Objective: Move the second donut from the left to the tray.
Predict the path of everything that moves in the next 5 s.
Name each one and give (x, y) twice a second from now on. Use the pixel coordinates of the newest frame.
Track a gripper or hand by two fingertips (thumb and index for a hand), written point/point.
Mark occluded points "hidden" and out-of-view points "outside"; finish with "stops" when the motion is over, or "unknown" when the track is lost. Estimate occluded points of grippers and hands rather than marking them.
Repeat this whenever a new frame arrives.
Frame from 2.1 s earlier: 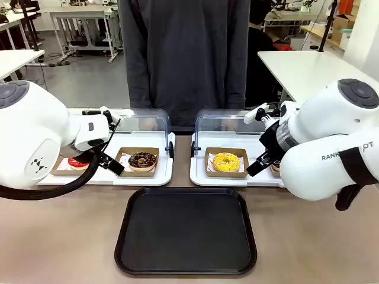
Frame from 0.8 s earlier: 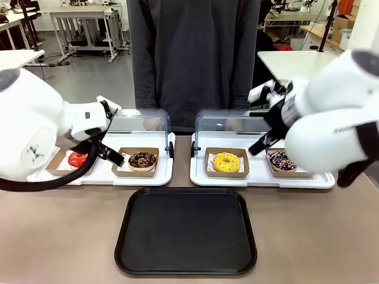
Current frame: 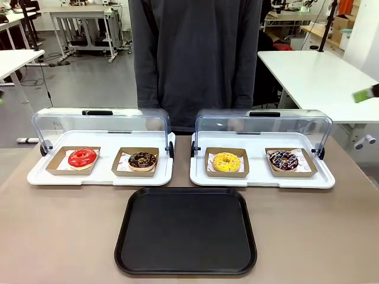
hand on the left: (161, 129)/(156, 134) (162, 129)/(156, 134) (162, 129)/(156, 134) (161, 129)/(155, 134) (160, 129)/(155, 134) (160, 129)/(155, 134) (160, 129)/(155, 134) (160, 128)/(155, 134) (161, 122)/(158, 130) (152, 92)/(152, 108) (143, 93)/(139, 111)

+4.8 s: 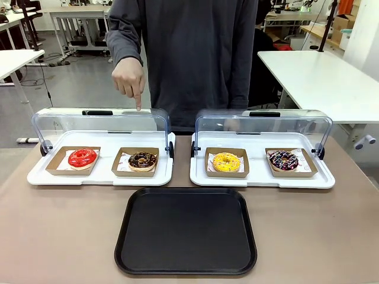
left gripper: outside outside outside outside outside (5, 129)/(23, 103) (65, 150)/(69, 127) (102, 163)/(99, 143) (107, 166)/(105, 144) (112, 169)/(111, 145) (116, 169)/(117, 146)
hand on the right: (226, 130)/(230, 135) (223, 130)/(228, 135) (219, 128)/(223, 133) (223, 129)/(227, 134) (229, 130)/(233, 135) (230, 130)/(235, 135) (231, 130)/(236, 135) stops

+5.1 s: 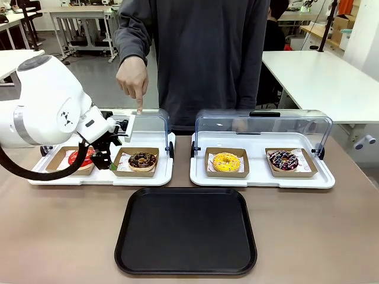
chocolate sprinkle donut in paper box: (137, 162) (137, 162) (137, 162) (137, 162) (139, 161) (141, 160) (139, 158) (138, 156) (135, 151) (139, 159) (159, 169)
left gripper: (117, 169)/(118, 146) (117, 175)/(121, 150) (120, 176)/(124, 151) (122, 177)/(126, 151) (124, 176)/(127, 153) (124, 174)/(127, 153) (124, 174)/(127, 153) (123, 172)/(125, 151) (119, 167)/(122, 147) (123, 179)/(125, 156) (144, 191)/(145, 166)
hand on the left: (145, 93)/(140, 114) (145, 93)/(140, 114) (144, 93)/(140, 114) (144, 93)/(140, 114) (144, 93)/(140, 114) (150, 94)/(146, 110) (163, 105)/(159, 110) (164, 127)/(160, 133) stops

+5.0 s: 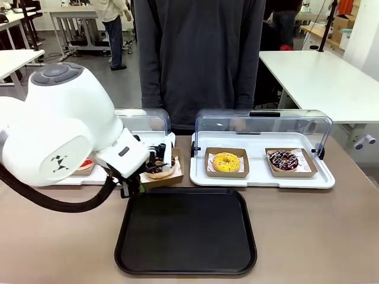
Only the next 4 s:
chocolate sprinkle donut in paper box: (159, 169) (180, 193) (188, 211) (190, 219) stops
left gripper: (144, 191)/(145, 166) (163, 217)/(164, 190) (171, 236)/(172, 208) (174, 244)/(174, 214) (175, 249)/(174, 213) (177, 256)/(174, 208) (165, 246)/(164, 201) (160, 245)/(160, 200) (160, 246)/(160, 200)
hand on the left: (163, 128)/(158, 134) (164, 128)/(158, 134) (164, 128)/(159, 134) (164, 128)/(159, 134) (164, 128)/(159, 134) (165, 128)/(159, 134) (165, 128)/(159, 134) (167, 128)/(161, 134) (172, 128)/(166, 134)

